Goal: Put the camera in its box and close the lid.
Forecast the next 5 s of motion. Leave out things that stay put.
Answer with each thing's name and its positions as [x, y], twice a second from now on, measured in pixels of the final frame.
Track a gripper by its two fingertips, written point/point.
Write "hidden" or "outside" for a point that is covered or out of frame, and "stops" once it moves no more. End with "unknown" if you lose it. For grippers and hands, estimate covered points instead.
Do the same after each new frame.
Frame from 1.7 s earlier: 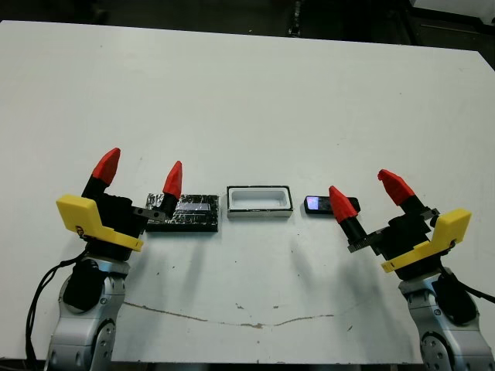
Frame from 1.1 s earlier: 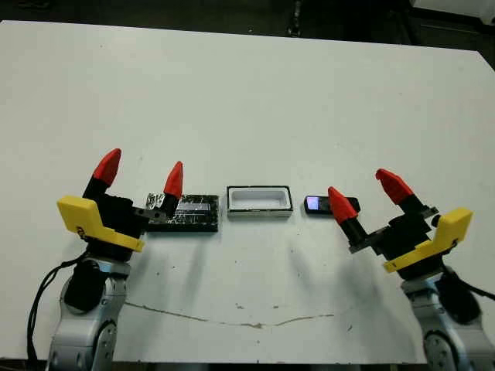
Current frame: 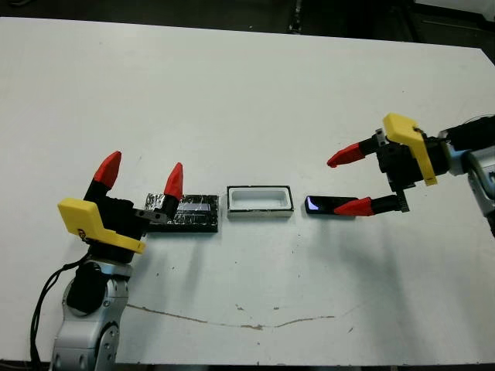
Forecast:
small black camera: [332, 205] [332, 205] [332, 205] [332, 207] [332, 211] [327, 174] [291, 157] [245, 169] [243, 175] [249, 181] [257, 190]
right gripper: [334, 211]/[327, 164] [326, 215]/[323, 174] [321, 223]/[319, 185] [320, 229]/[317, 194] [317, 225]/[316, 203] [310, 185]/[312, 167] [274, 169]/[277, 150] [230, 183]/[230, 162] [228, 189]/[229, 169] [235, 192]/[235, 173] [244, 200]/[244, 181]

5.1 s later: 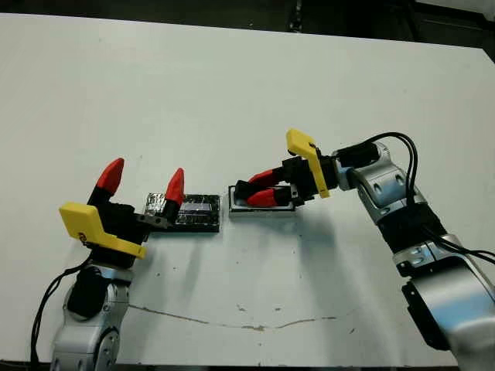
black box lid: [181, 213] [181, 213] [181, 213] [181, 213] [181, 213] [181, 213] [181, 213] [181, 213] [181, 213] [182, 211] [186, 197]
left gripper: [122, 158]/[181, 168] [123, 158]/[182, 168] [121, 156]/[180, 167] [119, 153]/[179, 166] [124, 127]/[180, 160] [157, 122]/[181, 178] [182, 145]/[182, 204] [190, 169]/[185, 224] [188, 180]/[181, 231] [186, 186]/[180, 234] [186, 177]/[187, 218]
right gripper: [246, 202]/[246, 183] [249, 202]/[249, 183] [270, 179]/[280, 151] [297, 151]/[319, 111] [332, 169]/[360, 146] [355, 192]/[371, 187] [361, 192]/[367, 190] [364, 189]/[368, 187] stops

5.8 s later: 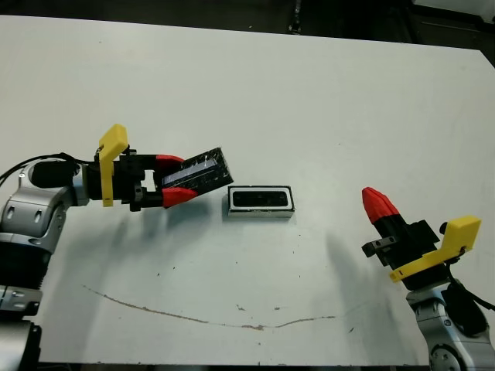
black box lid: [193, 175] [208, 186] [223, 194] [236, 196] [254, 197] [267, 198] [271, 199] [270, 202] [269, 202] [259, 201] [259, 201]
left gripper: [186, 162]/[197, 193] [201, 172]/[211, 204] [216, 181]/[224, 212] [230, 181]/[238, 213] [249, 180]/[256, 213] [265, 182]/[272, 214] [271, 184]/[279, 218] [274, 184]/[279, 222] [275, 183]/[281, 227] [248, 183]/[257, 230] [178, 172]/[193, 210]

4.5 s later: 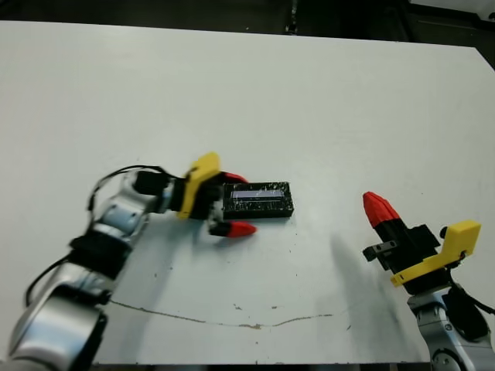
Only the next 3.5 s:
left gripper: [248, 183]/[257, 230] [178, 172]/[193, 210] [167, 132]/[201, 155] [244, 136]/[265, 146] [263, 164]/[266, 167] [271, 173]/[274, 177] [261, 170]/[264, 173] [221, 150]/[225, 152]
right gripper: [364, 193]/[368, 192] [363, 194]/[367, 192] [361, 193]/[365, 192] [363, 193]/[367, 192] [364, 192]/[368, 191] [364, 193]/[368, 191] [366, 190]/[370, 188] [370, 179]/[375, 177]

